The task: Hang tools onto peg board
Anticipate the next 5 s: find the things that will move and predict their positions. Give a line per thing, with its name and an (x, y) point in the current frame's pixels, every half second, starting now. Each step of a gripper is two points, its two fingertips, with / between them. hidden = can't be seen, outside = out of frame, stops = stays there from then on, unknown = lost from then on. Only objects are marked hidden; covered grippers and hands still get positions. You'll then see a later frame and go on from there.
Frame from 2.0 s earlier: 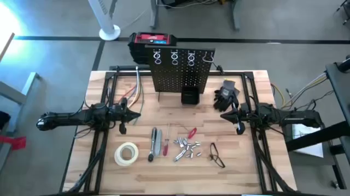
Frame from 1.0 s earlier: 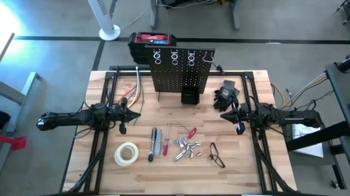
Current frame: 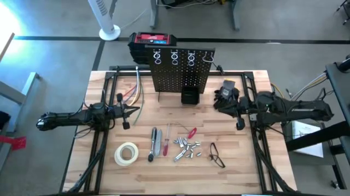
robot's left gripper: (140, 108)/(140, 108) (140, 107)/(140, 107) (138, 104)/(138, 104) (139, 99)/(139, 99) (144, 103)/(144, 103) (149, 115)/(149, 115) (150, 120)/(150, 122) (149, 125)/(150, 129) (153, 128)/(154, 131) (148, 131)/(150, 134) (148, 139)/(152, 142)
robot's right gripper: (217, 110)/(217, 110) (210, 118)/(209, 115) (212, 124)/(212, 120) (209, 123)/(210, 119) (202, 124)/(203, 121) (200, 132)/(200, 129) (196, 133)/(196, 128) (196, 130)/(196, 127) (197, 127)/(198, 124) (196, 128)/(197, 123) (192, 129)/(193, 122)

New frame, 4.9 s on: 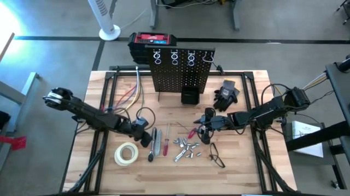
chrome ratchet wrench: (153, 144) (152, 144) (151, 143) (159, 134) (170, 126) (179, 126) (186, 132) (186, 128) (187, 122) (194, 105) (203, 77)
robot's left gripper: (149, 136)/(152, 139) (148, 142)/(153, 146) (148, 143)/(149, 144) (159, 136)/(160, 137) (172, 123)/(171, 124) (182, 125)/(181, 125) (189, 132)/(188, 131) (188, 132)/(188, 132) (185, 126)/(184, 128) (173, 120)/(175, 125) (162, 112)/(165, 118)
robot's right gripper: (192, 130)/(193, 123) (192, 129)/(194, 123) (194, 130)/(195, 123) (193, 132)/(194, 125) (196, 124)/(196, 118) (191, 119)/(192, 115) (185, 123)/(186, 118) (180, 123)/(181, 120) (183, 119)/(183, 118) (190, 104)/(190, 103) (210, 67)/(210, 66)

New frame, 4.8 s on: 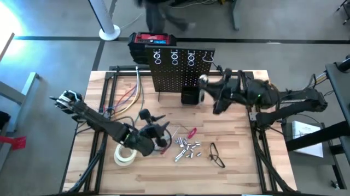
chrome ratchet wrench: (202, 89) (206, 60) (209, 44) (210, 47) (209, 54) (210, 61) (210, 66) (209, 79) (210, 96) stops
robot's left gripper: (166, 116)/(169, 121) (158, 112)/(161, 117) (148, 109)/(152, 113) (146, 109)/(150, 113) (146, 108)/(150, 112) (146, 108)/(150, 112) (147, 108)/(151, 112) (147, 108)/(151, 112) (148, 109)/(152, 113) (149, 110)/(153, 114) (151, 113)/(155, 117)
robot's right gripper: (203, 84)/(203, 83) (215, 45)/(216, 44) (208, 39)/(209, 38) (208, 45)/(209, 44) (207, 51)/(208, 51) (209, 57)/(211, 56) (208, 61)/(211, 58) (208, 61)/(211, 58) (213, 67)/(215, 63) (216, 89)/(219, 86) (213, 99)/(215, 96)

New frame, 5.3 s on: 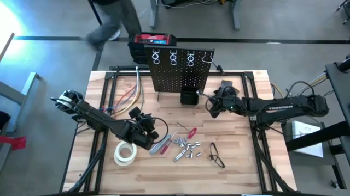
chrome ratchet wrench: (209, 97) (209, 97) (209, 98) (210, 98) (211, 99) (212, 92) (213, 71) (214, 51) (212, 47) (209, 55) (208, 58)
robot's left gripper: (152, 114)/(155, 118) (152, 115)/(155, 120) (152, 114)/(155, 119) (152, 114)/(155, 119) (155, 113)/(158, 118) (162, 110)/(165, 115) (161, 109)/(165, 114) (160, 110)/(164, 115) (158, 111)/(162, 116) (159, 111)/(163, 115) (188, 96)/(192, 101)
robot's right gripper: (209, 100)/(212, 97) (205, 99)/(208, 95) (201, 96)/(203, 93) (202, 94)/(202, 94) (207, 96)/(208, 95) (211, 90)/(212, 89) (222, 60)/(222, 59) (213, 40)/(214, 39) (210, 42)/(211, 42) (207, 52)/(208, 51) (206, 54)/(206, 54)

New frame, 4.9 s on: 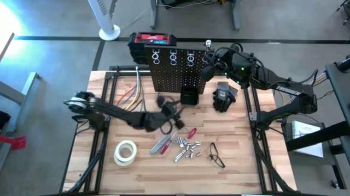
chrome ratchet wrench: (208, 58) (207, 61) (205, 64) (206, 65) (207, 65) (209, 65) (206, 68) (205, 69) (205, 70) stops
robot's left gripper: (182, 101)/(186, 106) (199, 84)/(204, 88) (204, 72)/(209, 75) (206, 69)/(211, 72) (208, 70)/(210, 72) (207, 71)/(210, 73) (205, 74)/(207, 76) (204, 78)/(206, 79) (204, 80)/(206, 82) stops
robot's right gripper: (206, 54)/(206, 54) (205, 57)/(206, 57) (204, 60)/(205, 59) (205, 60)/(206, 59) (206, 60)/(207, 59) (218, 54)/(222, 50) stops

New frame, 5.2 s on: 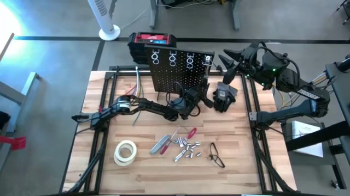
chrome ratchet wrench: (206, 72) (206, 72) (207, 72) (207, 72) (207, 72) (211, 90) (215, 108) stops
robot's left gripper: (206, 81)/(209, 83) (206, 81)/(209, 83) (206, 81)/(209, 83) (206, 81)/(209, 83) (205, 84)/(210, 88) (202, 93)/(210, 99) (175, 102)/(180, 109) (167, 101)/(172, 107) (168, 104)/(172, 110) stops
robot's right gripper: (219, 56)/(223, 52) (219, 57)/(223, 53) (218, 60)/(221, 55) (221, 63)/(226, 59) (225, 67)/(229, 63) (225, 75)/(229, 70) (217, 99)/(220, 95) (214, 108)/(216, 104) (213, 110)/(214, 106) (211, 110)/(212, 106) (211, 108)/(212, 108)

